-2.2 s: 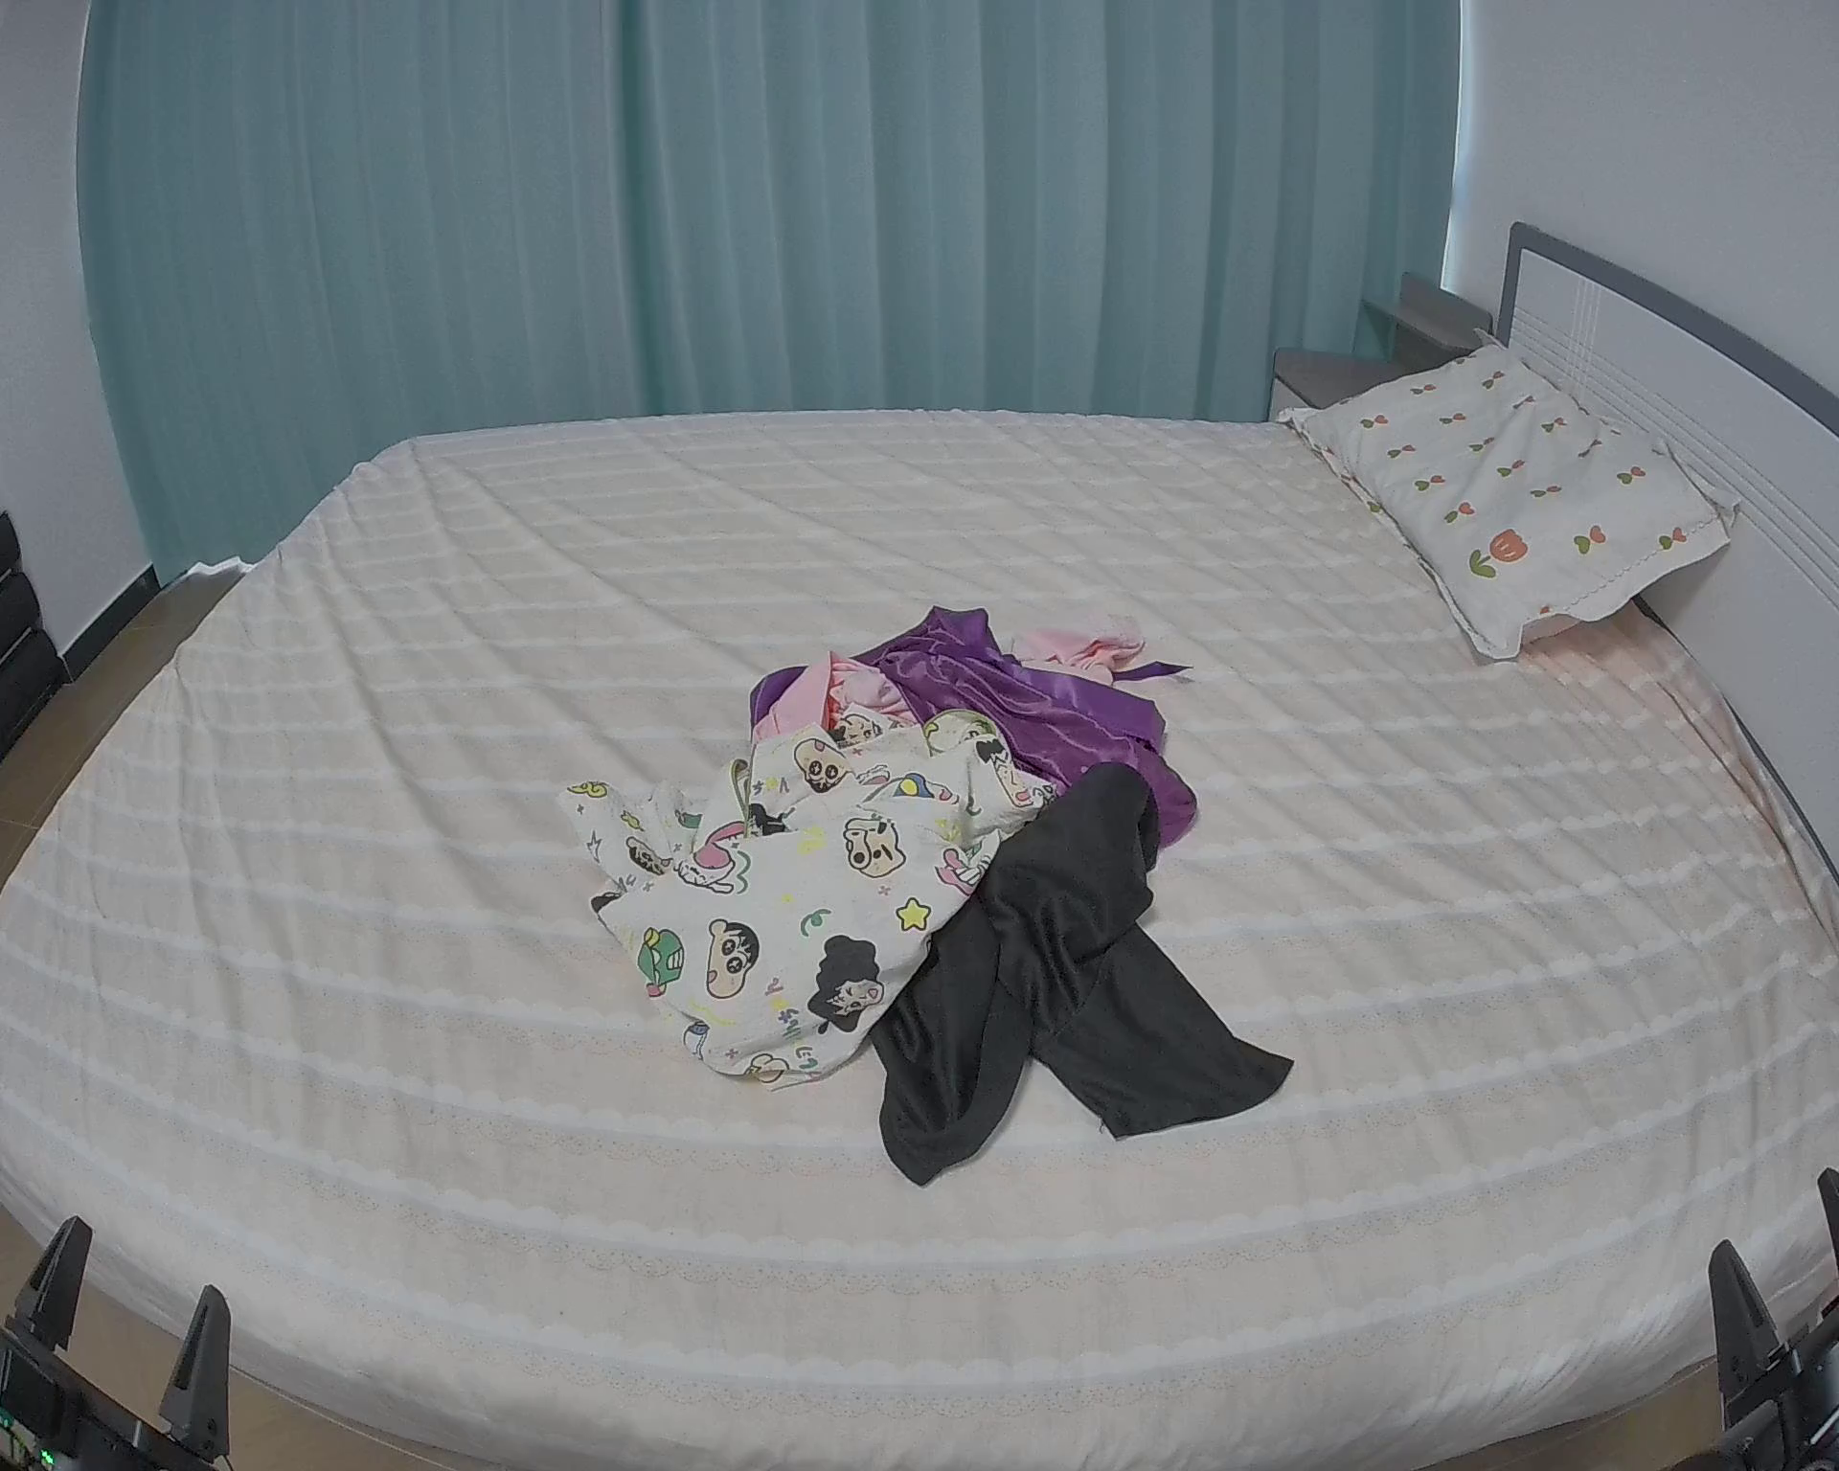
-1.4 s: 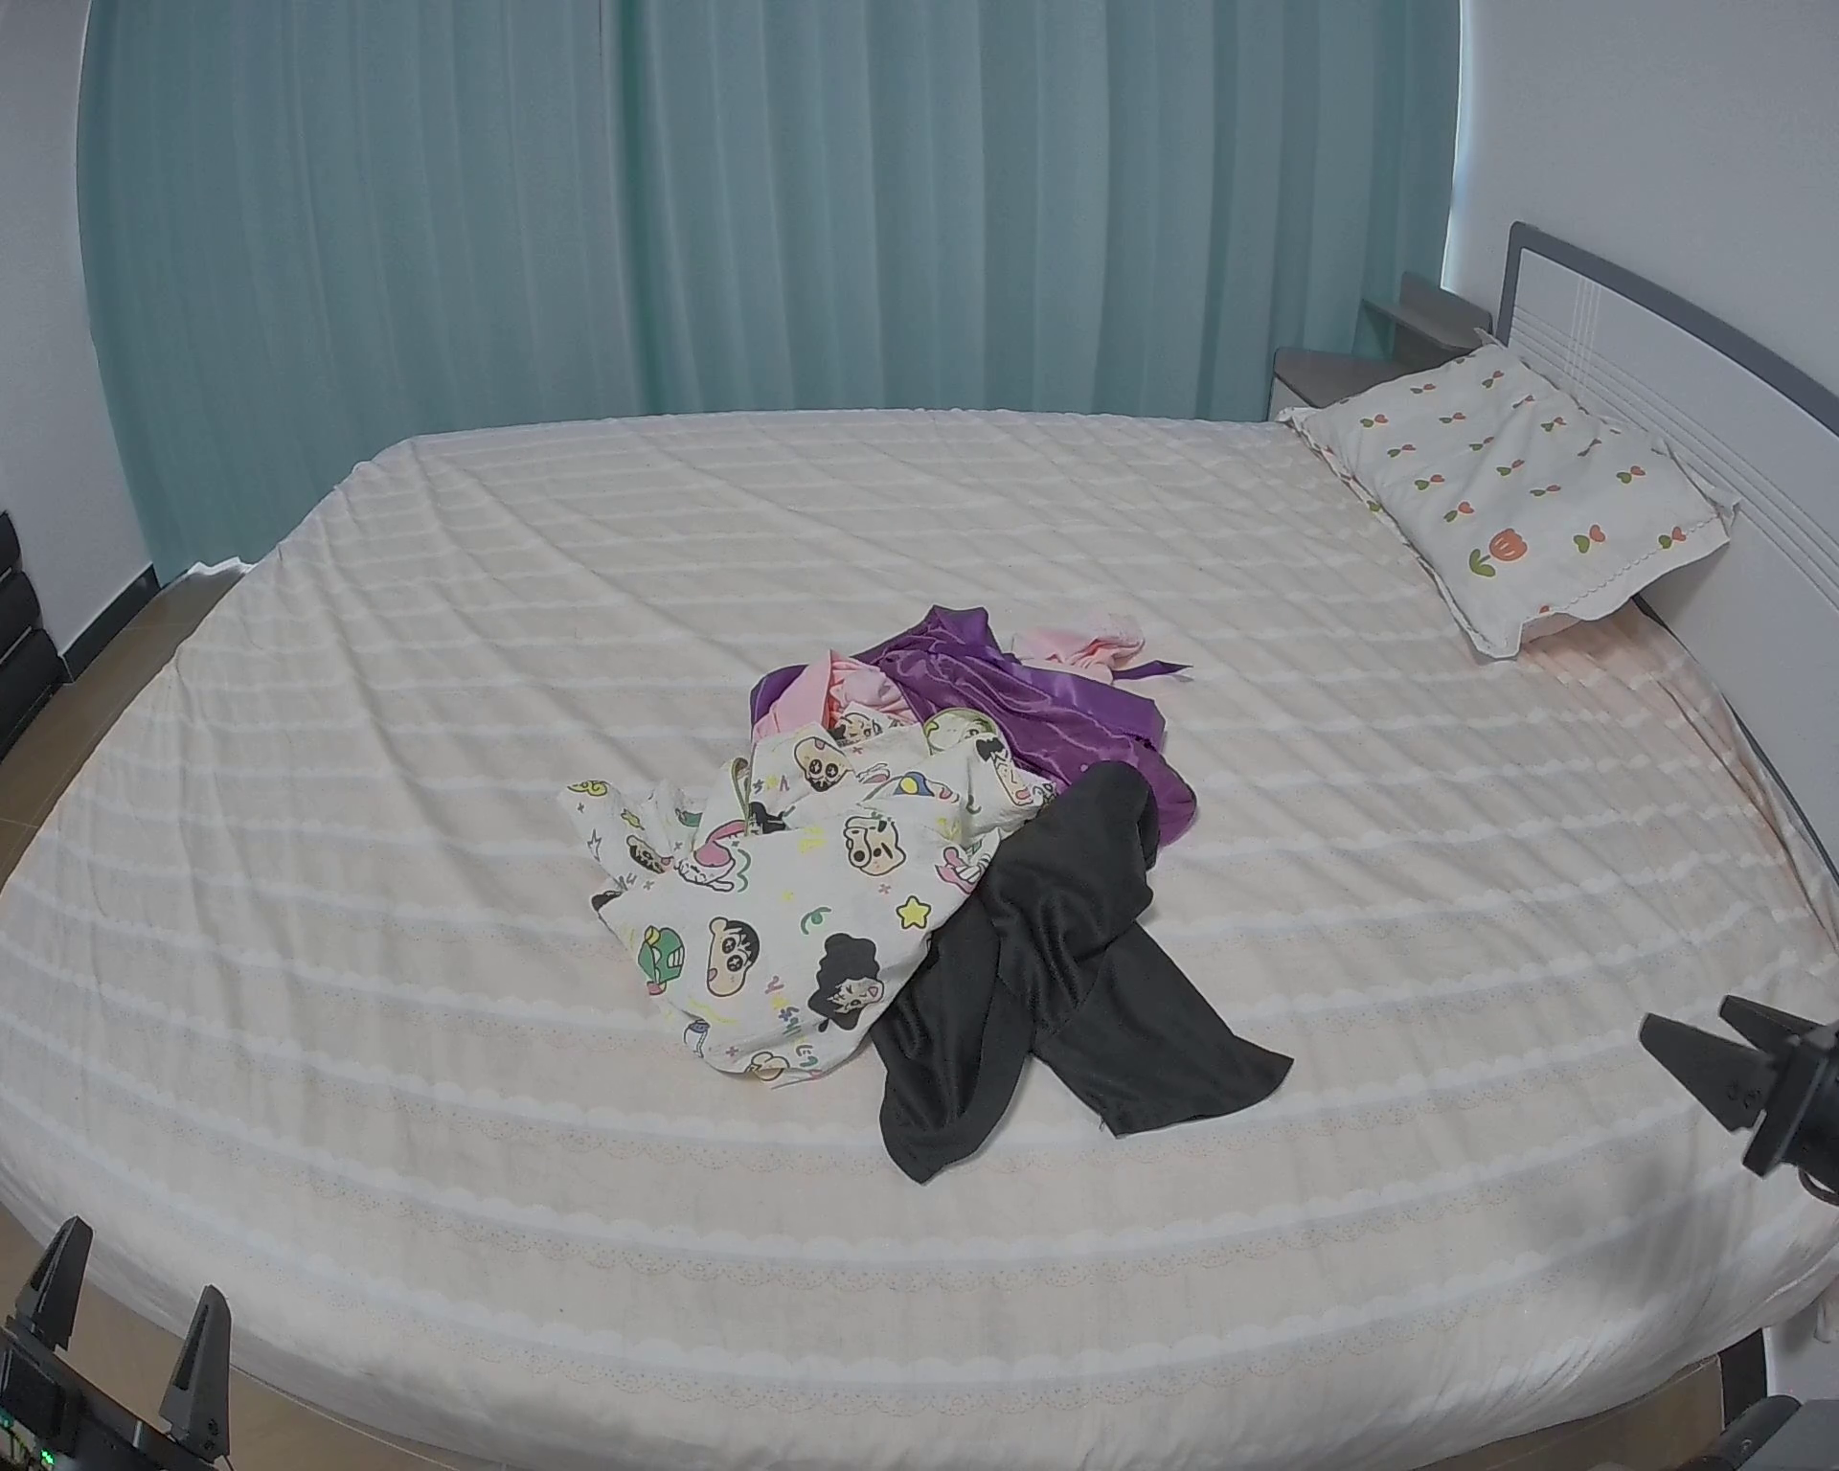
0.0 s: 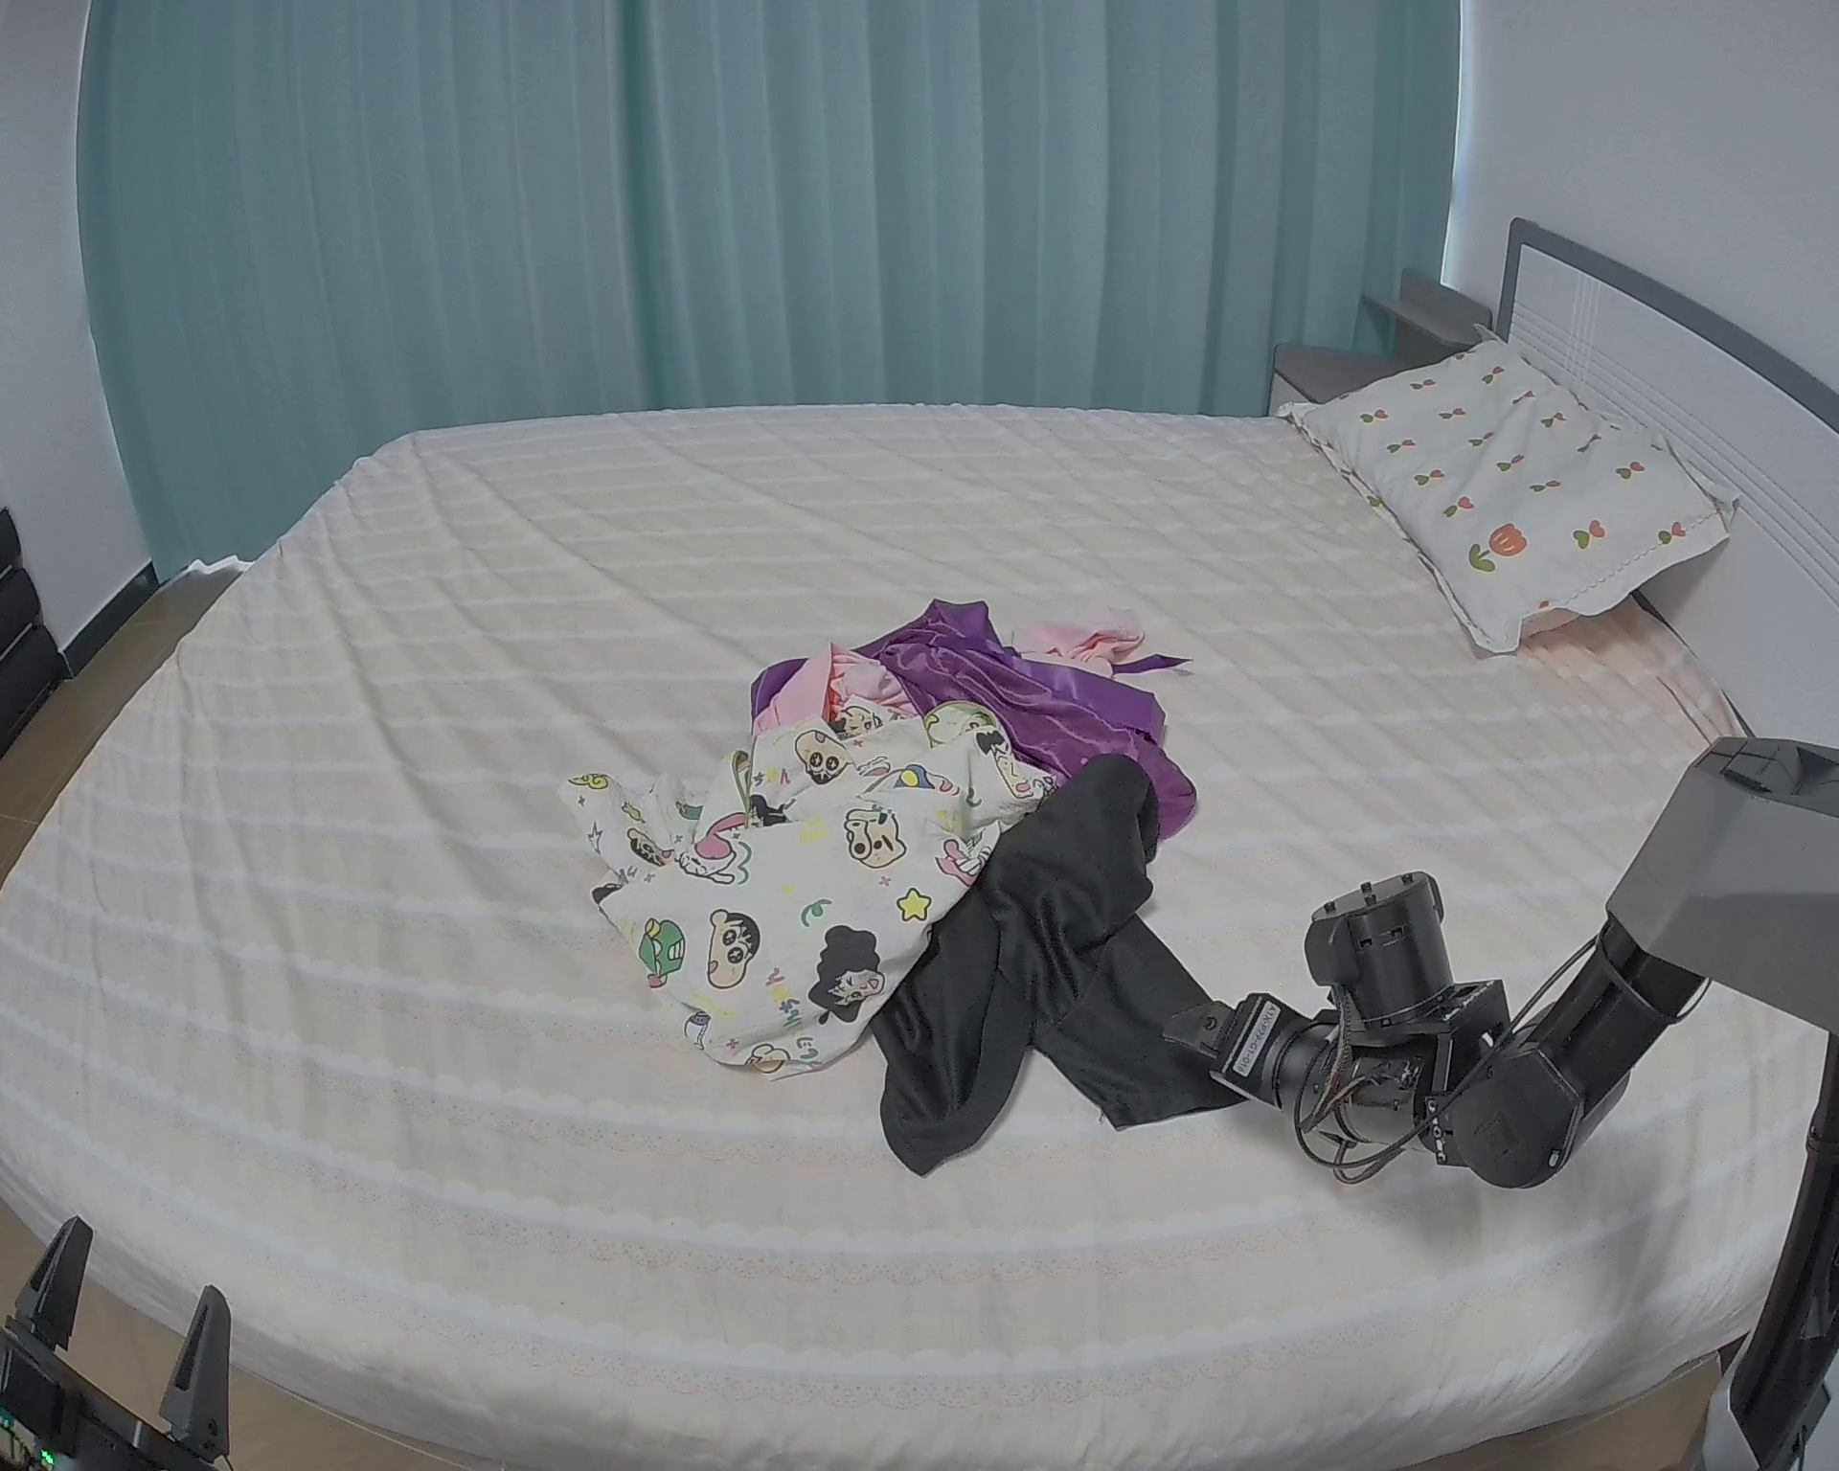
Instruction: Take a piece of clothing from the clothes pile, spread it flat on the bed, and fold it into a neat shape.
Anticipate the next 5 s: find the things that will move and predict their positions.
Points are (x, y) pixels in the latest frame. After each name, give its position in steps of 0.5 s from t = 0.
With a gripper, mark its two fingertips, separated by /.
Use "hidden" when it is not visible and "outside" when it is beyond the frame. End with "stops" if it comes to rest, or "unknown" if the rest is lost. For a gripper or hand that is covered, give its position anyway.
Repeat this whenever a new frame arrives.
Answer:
black T-shirt: (1054, 983) (1051, 976) (1049, 971) (1066, 971) (1071, 971) (1072, 971) (1072, 971) (1072, 971) (1072, 971) (1061, 949) (1055, 891)
robot's left gripper: (85, 1224)/(214, 1292) (85, 1224)/(214, 1292) (96, 1226)/(228, 1304) (68, 1149)/(190, 1245) (301, 1110)/(426, 1201) (576, 1133)/(726, 1143) (778, 1117)/(934, 1095) (844, 1105)/(988, 1080) (881, 1089)/(994, 1066) (900, 1105)/(908, 1102) (807, 872)/(816, 868)
robot's right gripper: (1176, 1025)/(1282, 1088) (1141, 1032)/(1211, 1073) (1200, 1028)/(1205, 1033) (1256, 1077)/(1260, 1081) (1263, 1081)/(1268, 1085) (1269, 1081)/(1274, 1085) (1272, 1084)/(1277, 1088) (1269, 1085)/(1274, 1089) (1267, 1084)/(1272, 1088) (1267, 1082)/(1271, 1086) (1333, 844)/(1336, 850)

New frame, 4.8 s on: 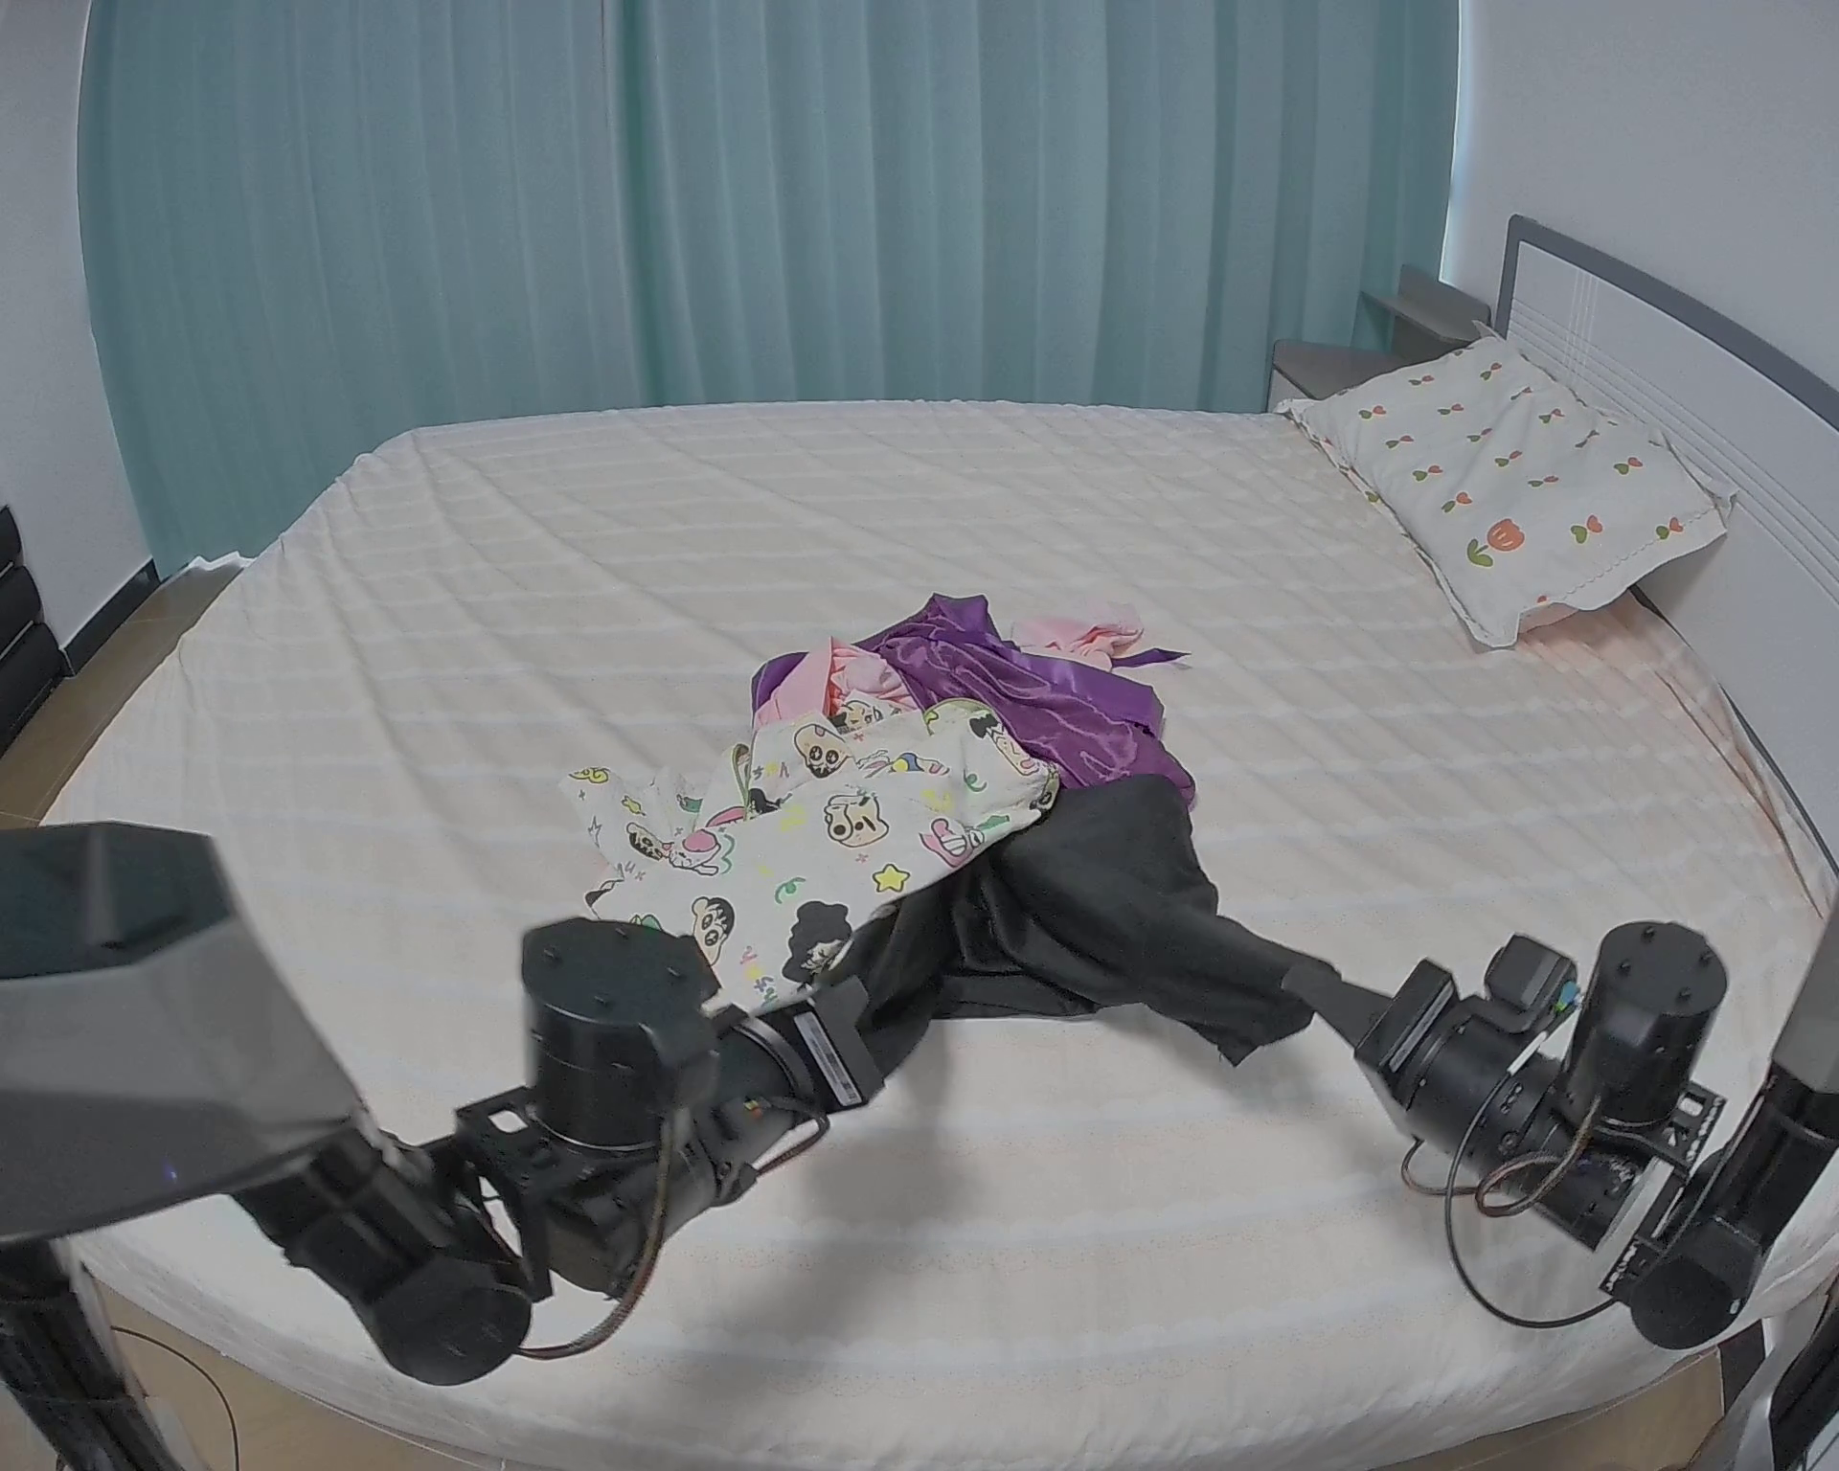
black T-shirt: (1049, 925) (1067, 824) (1055, 858) (1018, 970) (1023, 954) (1027, 954) (1049, 948) (1056, 908) (1042, 905) (1034, 919) (1021, 940)
robot's left gripper: (851, 997)/(859, 994) (703, 546)/(712, 538) (596, 580)/(605, 573) (596, 848)/(604, 842) (593, 868)/(601, 862) (607, 881)/(614, 875) (651, 894)/(659, 889) (658, 819)/(667, 813) (654, 771)/(663, 764) (651, 773)/(659, 766) (652, 800)/(661, 793)
robot's right gripper: (1296, 979)/(1299, 984) (1418, 390)/(1419, 399) (1443, 375)/(1445, 384) (1409, 736)/(1411, 742) (1412, 748)/(1414, 754) (1423, 732)/(1426, 738) (1451, 690)/(1453, 696) (1540, 610)/(1542, 615) (1630, 527)/(1632, 534) (1651, 544)/(1653, 551) (1616, 603)/(1617, 608)

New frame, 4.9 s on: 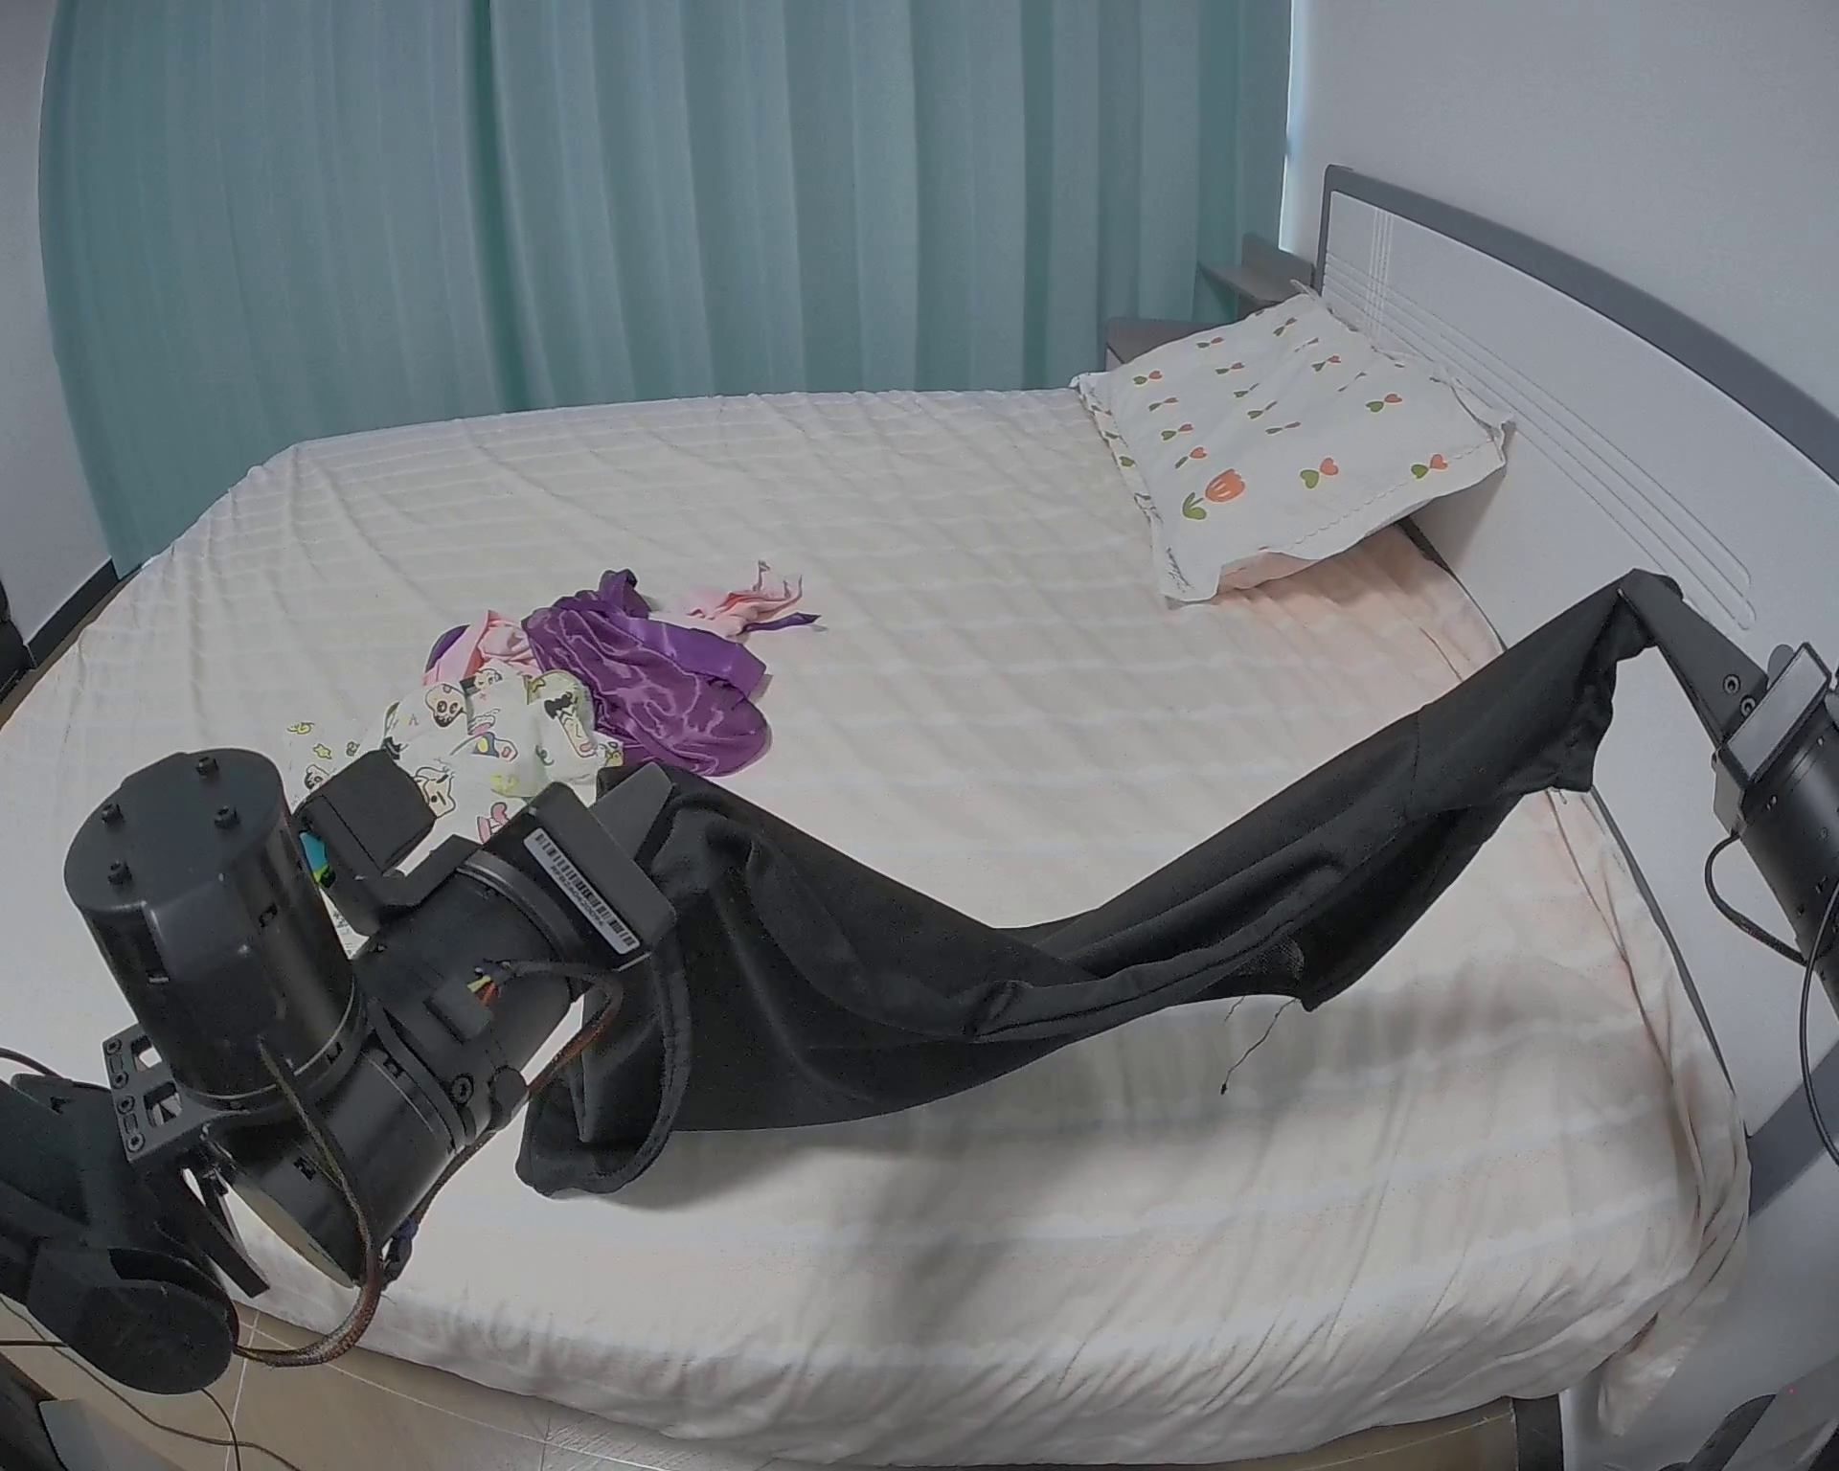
black T-shirt: (1029, 931) (1000, 965) (1121, 885) (1078, 919) (1034, 954) (991, 988) (997, 1080) (994, 1143) stops
robot's left gripper: (651, 787)/(660, 780) (646, 798)/(656, 792) (530, 647)/(537, 638) (442, 606)/(449, 596) (479, 636)/(486, 627) (525, 664)/(532, 657) (590, 756)/(597, 750) (580, 861)/(661, 780) (522, 892)/(612, 803) (508, 1003)/(602, 918) (476, 1129)/(567, 1044)
robot's right gripper: (1637, 576)/(1638, 582) (1579, 647)/(1580, 652) (1809, 452)/(1803, 457) (1663, 202)/(1661, 211) (1428, 309)/(1431, 316) (1371, 397)/(1375, 402) (1309, 533)/(1313, 538) (1246, 663)/(1322, 727) (1335, 787)/(1413, 849) (1367, 899)/(1442, 958) (1410, 1006)/(1470, 1067)

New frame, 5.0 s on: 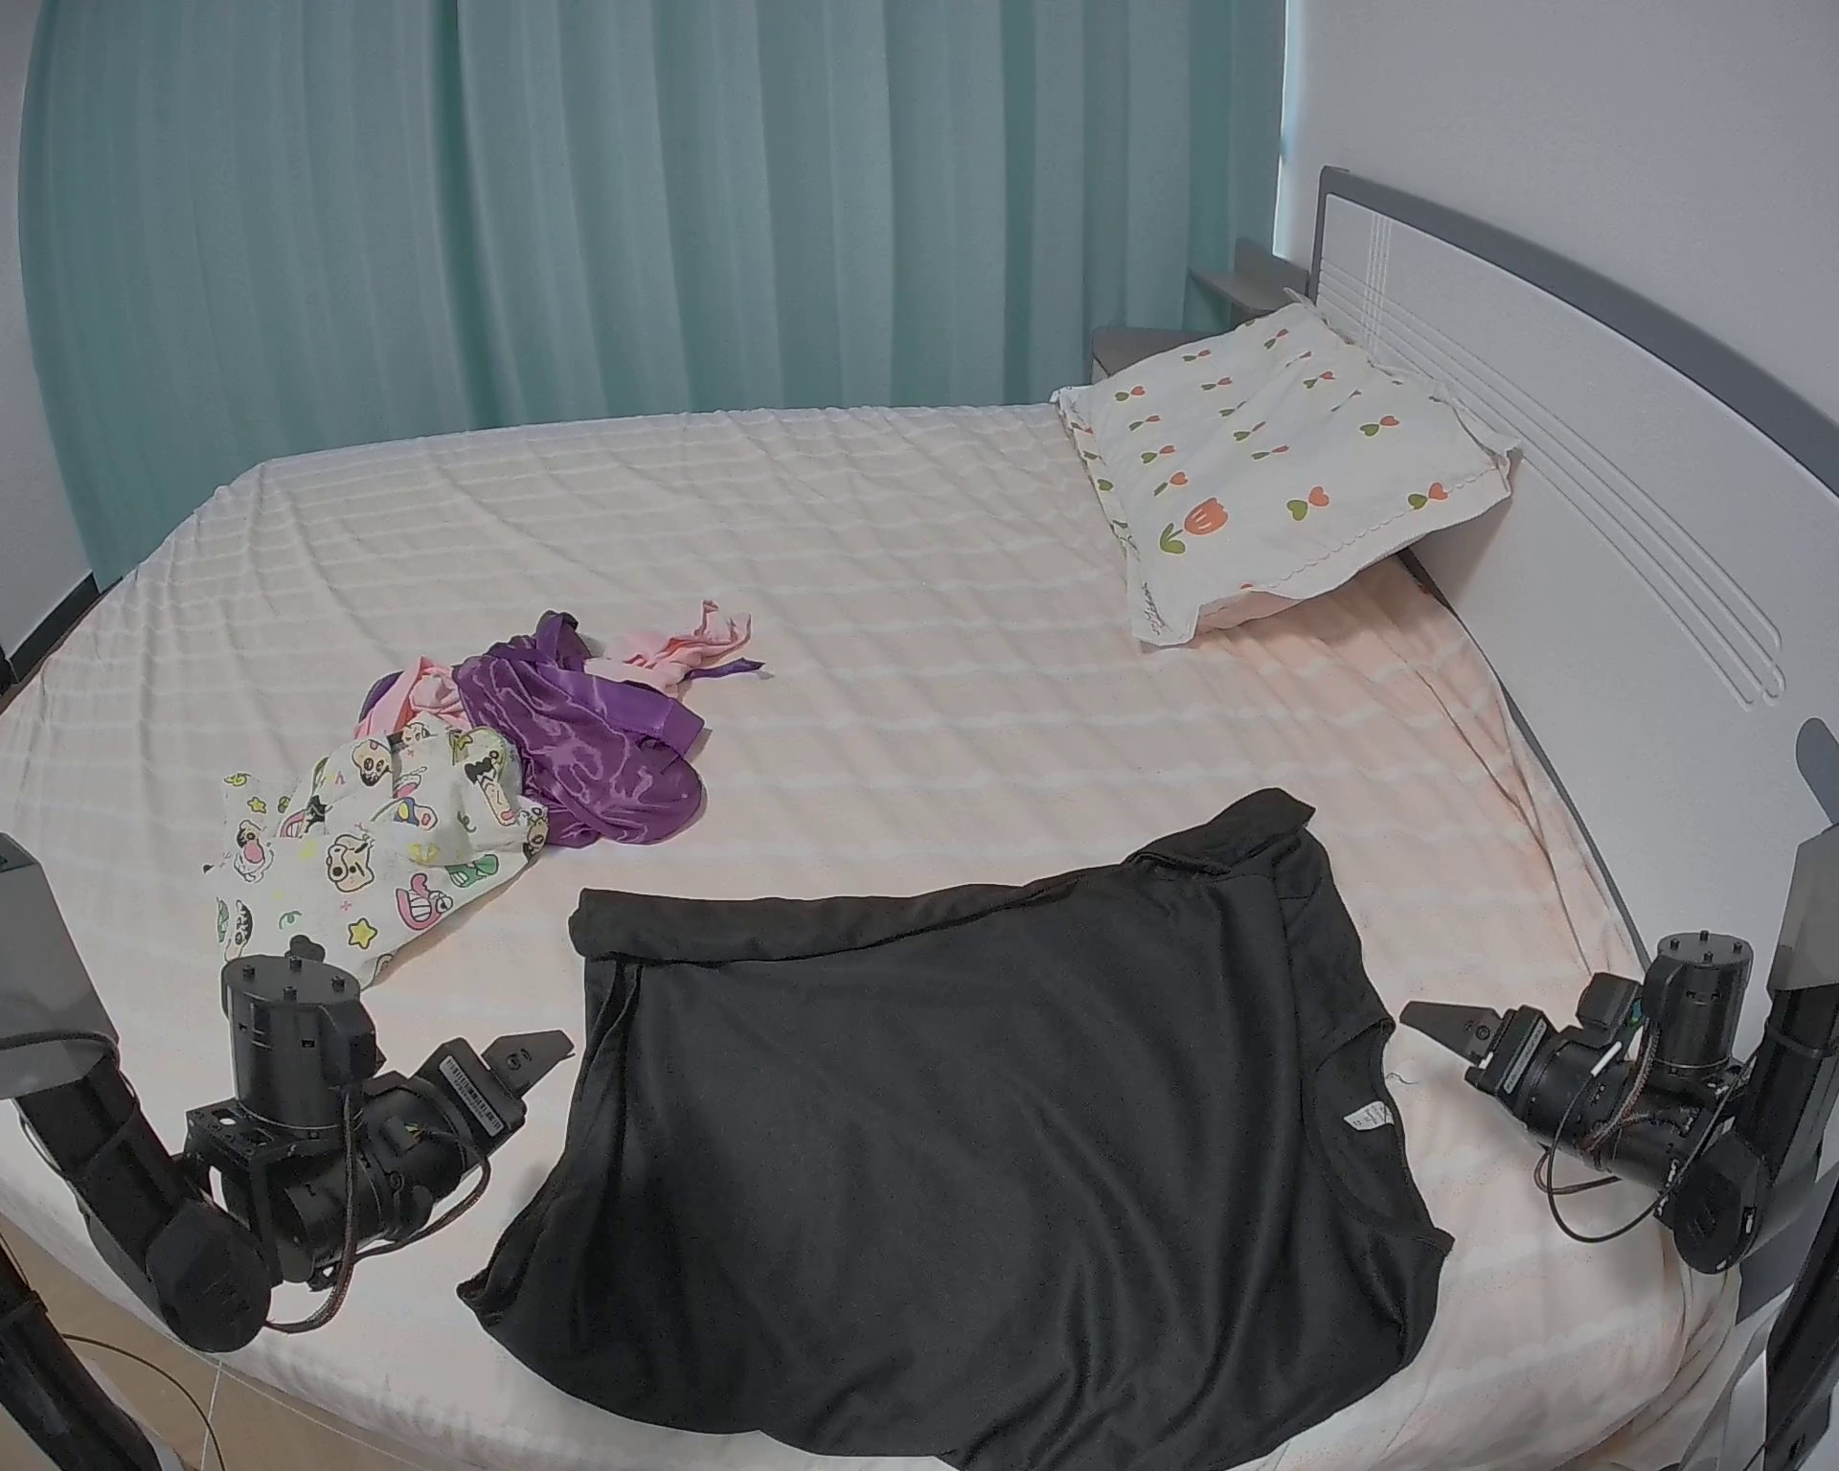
black T-shirt: (991, 1155) (991, 1146) (983, 1046) (977, 1020) (980, 1020) (971, 1020) (965, 1024) (963, 993) (963, 939) (949, 933) (940, 937)
robot's left gripper: (476, 1129)/(567, 1044) (481, 1152)/(575, 1069) (488, 1183)/(584, 1105) (522, 1175)/(605, 1081) (529, 1164)/(611, 1074) (532, 1144)/(538, 1139) (508, 1130)/(514, 1125) (503, 1106)/(509, 1101) (490, 1055)/(495, 1049) (468, 1038)/(472, 1032) (470, 1057)/(474, 1050)
robot's right gripper: (1410, 1006)/(1470, 1067) (1393, 1062)/(1456, 1119) (1384, 1076)/(1449, 1131) (1371, 1090)/(1437, 1142) (1365, 1094)/(1432, 1145) (1360, 1102)/(1428, 1153) (1298, 1148)/(1374, 1188) (1350, 1110)/(1355, 1113) (1351, 942)/(1355, 946) (1260, 893)/(1291, 916) (1237, 946)/(1310, 995)

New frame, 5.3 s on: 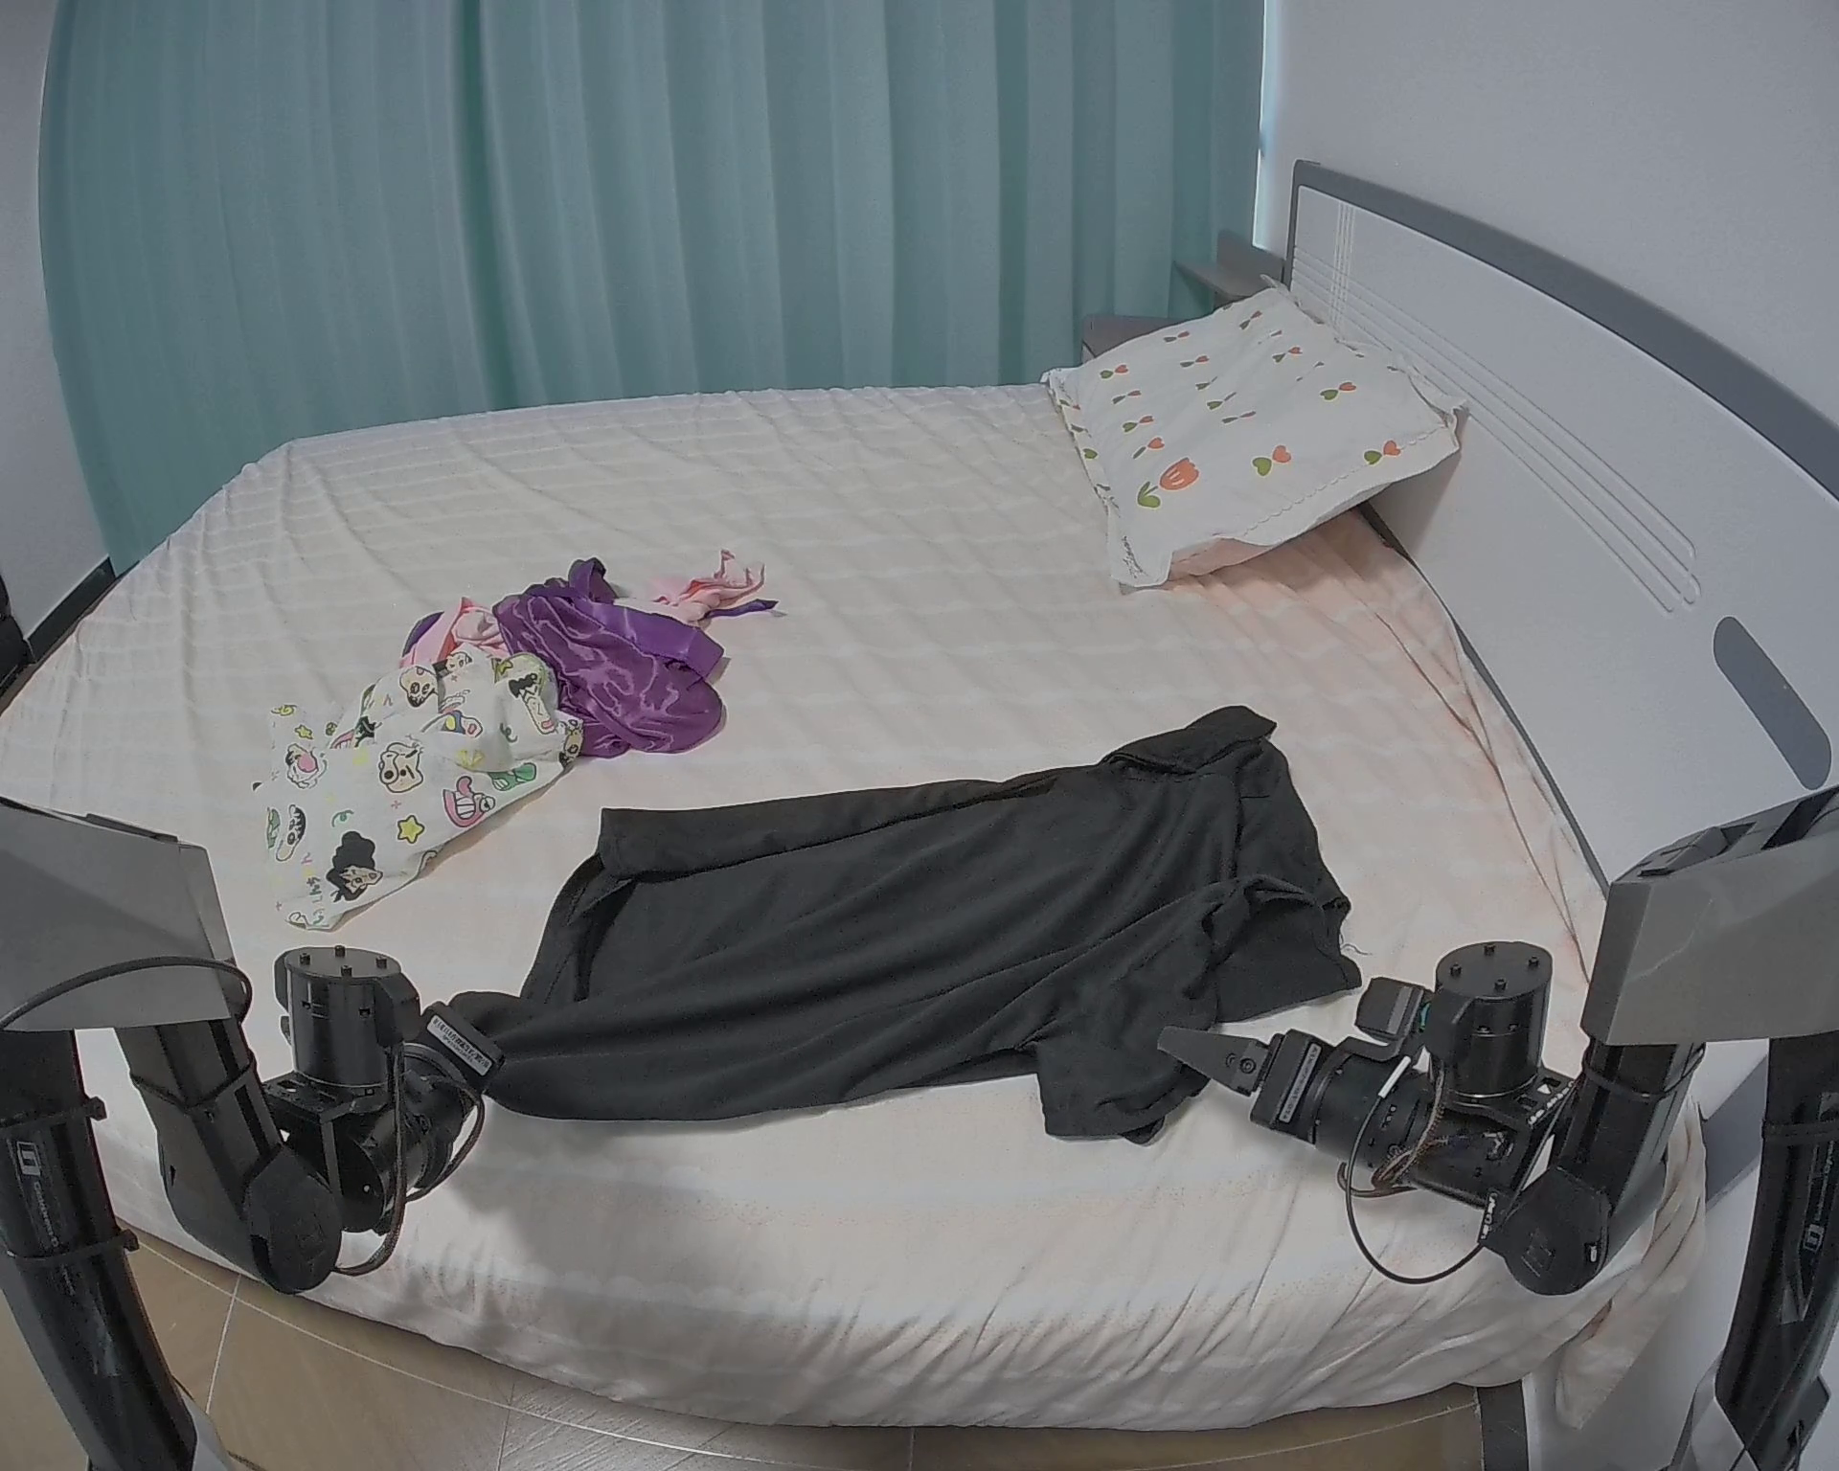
black T-shirt: (940, 937) (940, 937) (954, 942) (961, 1004) (968, 1066) (966, 1069) (964, 1072) (969, 1079) (1001, 1100) (1034, 1122) (1042, 1165)
robot's left gripper: (471, 1058)/(475, 1052) (470, 1057)/(474, 1051) (471, 1061)/(475, 1055) (484, 1138)/(491, 1134) (483, 1237)/(491, 1235) (443, 1229)/(553, 1193) (410, 1071)/(521, 1004) (394, 1055)/(494, 978) (411, 1072)/(509, 992) (466, 1079)/(563, 997) (538, 1041)/(639, 961)
robot's right gripper: (1170, 1031)/(1254, 1068) (1147, 1047)/(1199, 1067) (1244, 1086)/(1249, 1088) (1358, 1180)/(1363, 1182) (1381, 1286)/(1387, 1286) (1315, 1286)/(1421, 1284) (1328, 1126)/(1423, 1154) (1347, 1098)/(1430, 1138) stops

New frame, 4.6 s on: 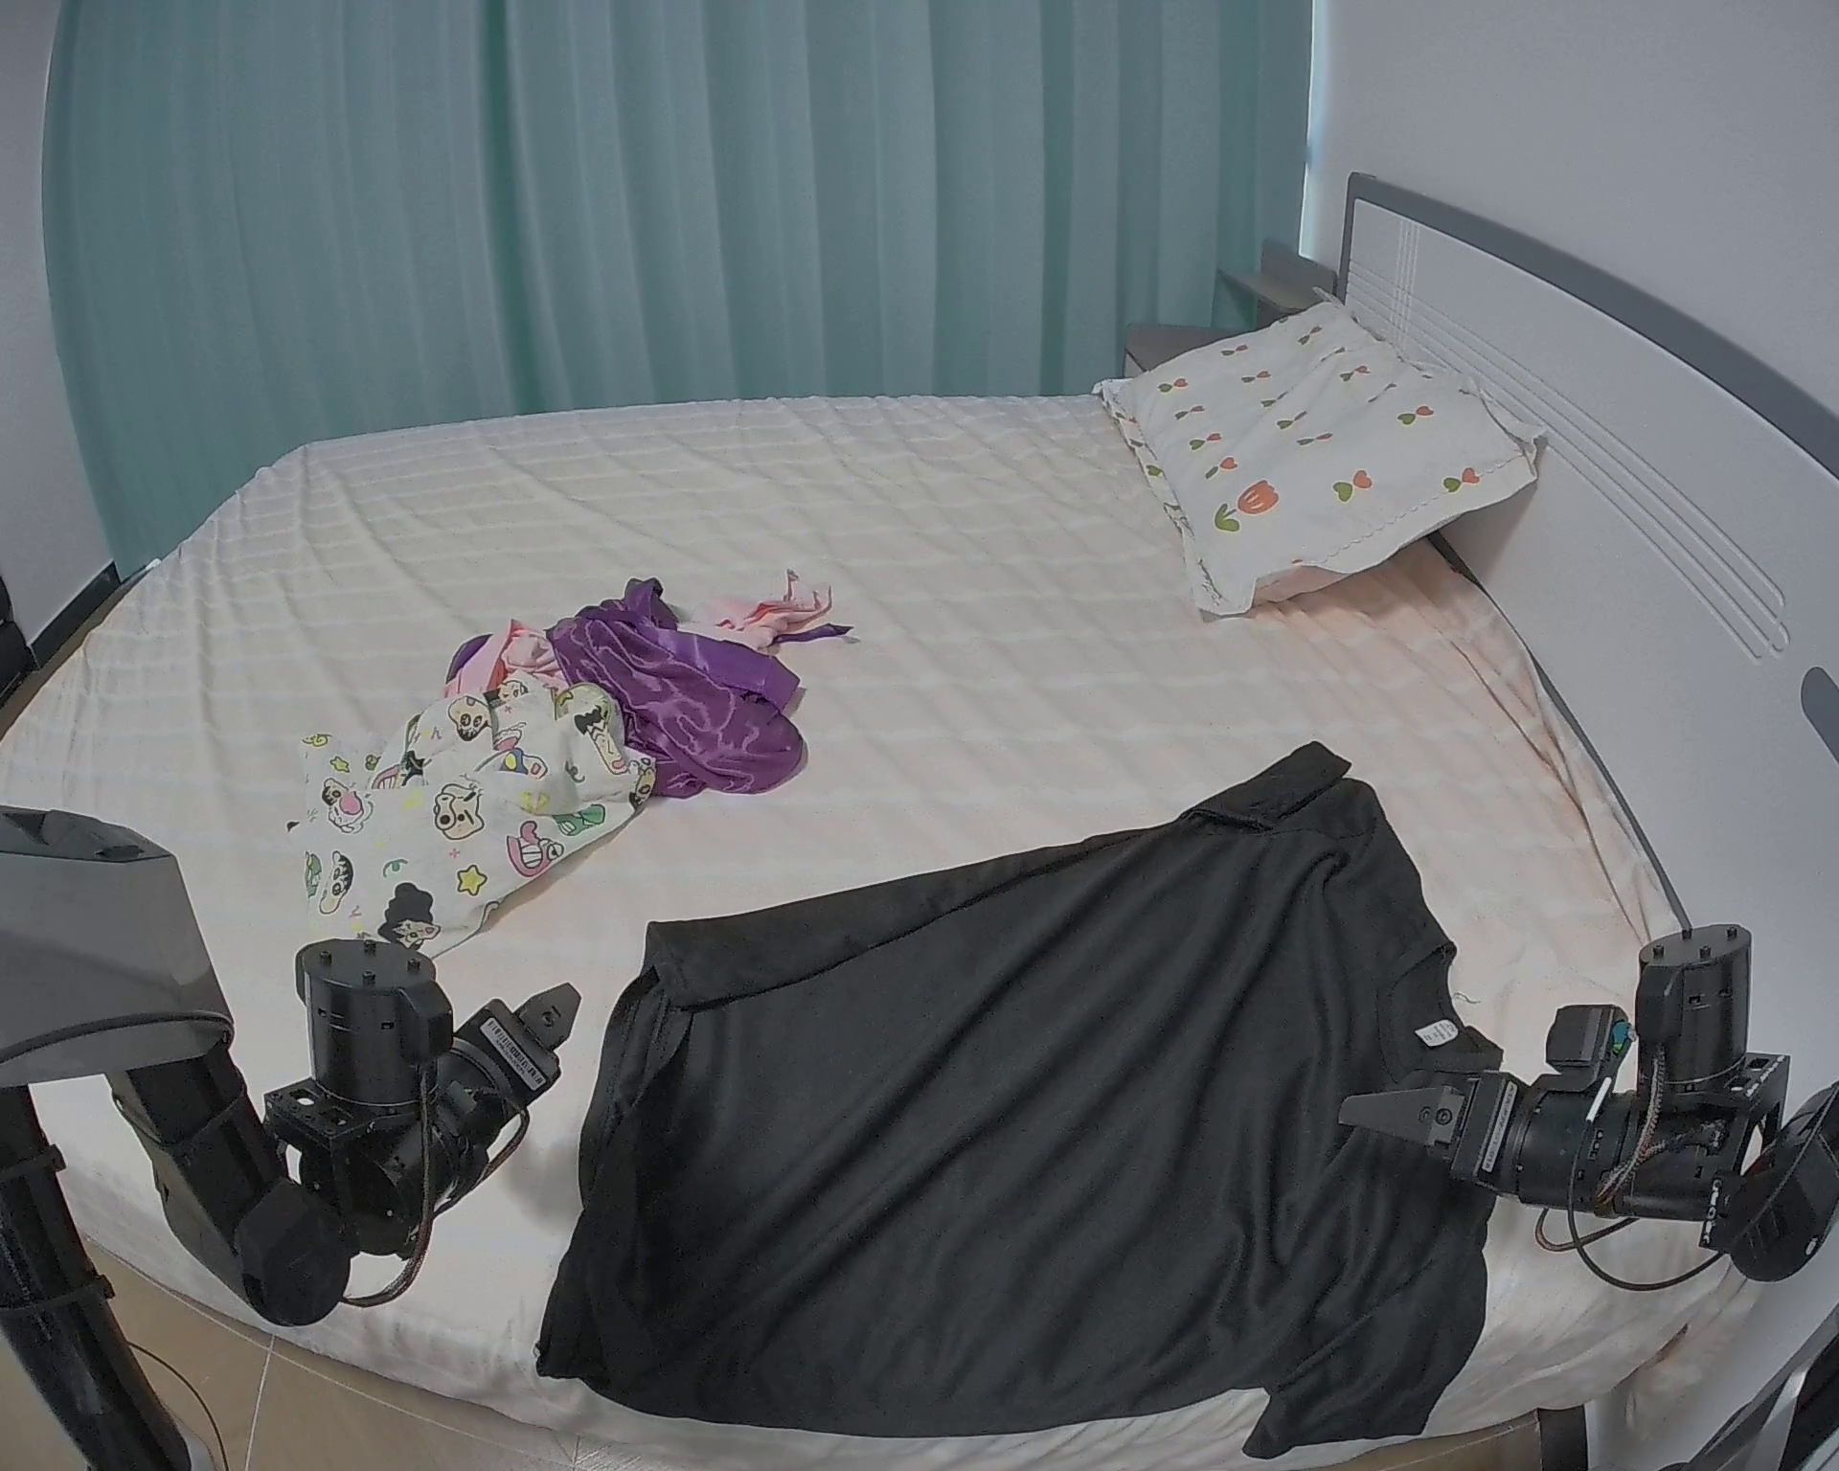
black T-shirt: (1040, 1126) (1043, 1175) (1043, 1175) (1043, 1175) (1043, 1175) (1043, 1175) (1040, 1172) (1035, 1167) stops
robot's left gripper: (473, 1077)/(570, 996) (562, 1035)/(665, 956) (670, 1034)/(787, 964) (714, 1050)/(832, 984) (701, 997)/(830, 932) (737, 1060)/(872, 1008) (709, 1015)/(830, 954) (621, 858)/(719, 782) (603, 896)/(703, 827) (598, 909)/(709, 859) (623, 913)/(717, 871)
robot's right gripper: (1348, 1105)/(1433, 1142) (1348, 1108)/(1432, 1144) (1347, 1113)/(1432, 1149) (1346, 1121)/(1431, 1157) (1338, 1133)/(1424, 1167) (1337, 1137)/(1424, 1170) (1337, 1139)/(1423, 1172) stops

